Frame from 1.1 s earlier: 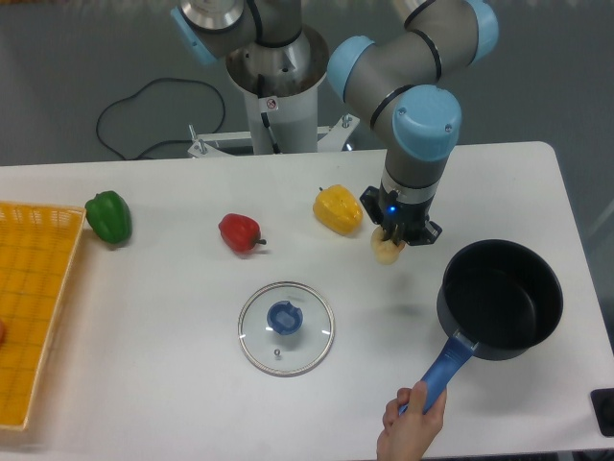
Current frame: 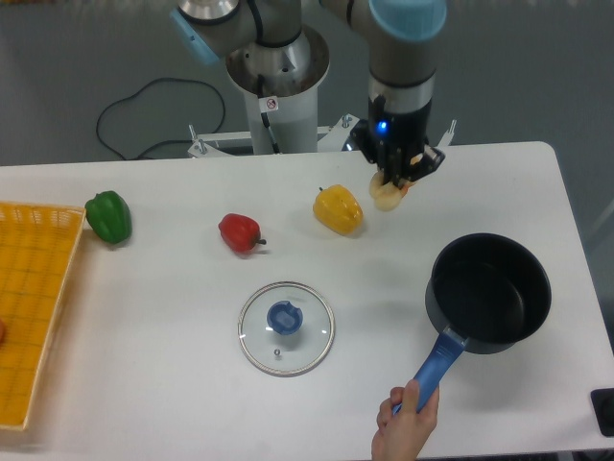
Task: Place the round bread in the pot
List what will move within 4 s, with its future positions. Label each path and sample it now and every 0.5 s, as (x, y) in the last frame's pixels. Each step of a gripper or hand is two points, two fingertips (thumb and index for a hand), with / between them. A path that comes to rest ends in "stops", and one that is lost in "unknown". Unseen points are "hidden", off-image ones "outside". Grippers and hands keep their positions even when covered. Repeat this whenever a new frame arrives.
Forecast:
round bread: (389, 190) (444, 218) (486, 251) (497, 276) (498, 281) (499, 284) (505, 309) (457, 297) (413, 280)
black pot with blue handle: (484, 300) (481, 298) (481, 297) (483, 298) (482, 298) (479, 297) (477, 301) (430, 293) (386, 278)
human hand: (413, 381)/(437, 388) (410, 379)/(435, 385) (409, 378)/(434, 383) (412, 379)/(437, 385) (412, 380)/(437, 386) (409, 379)/(434, 383) (409, 380)/(434, 385) (384, 379)/(405, 382) (353, 365)/(373, 367)
gripper: (390, 183)/(390, 183) (442, 200)/(442, 200) (494, 245)/(494, 245) (503, 270)/(503, 270) (527, 280)/(472, 264) (518, 280)/(459, 262) (509, 278)/(451, 259) (503, 263)/(445, 245) (471, 234)/(420, 211)

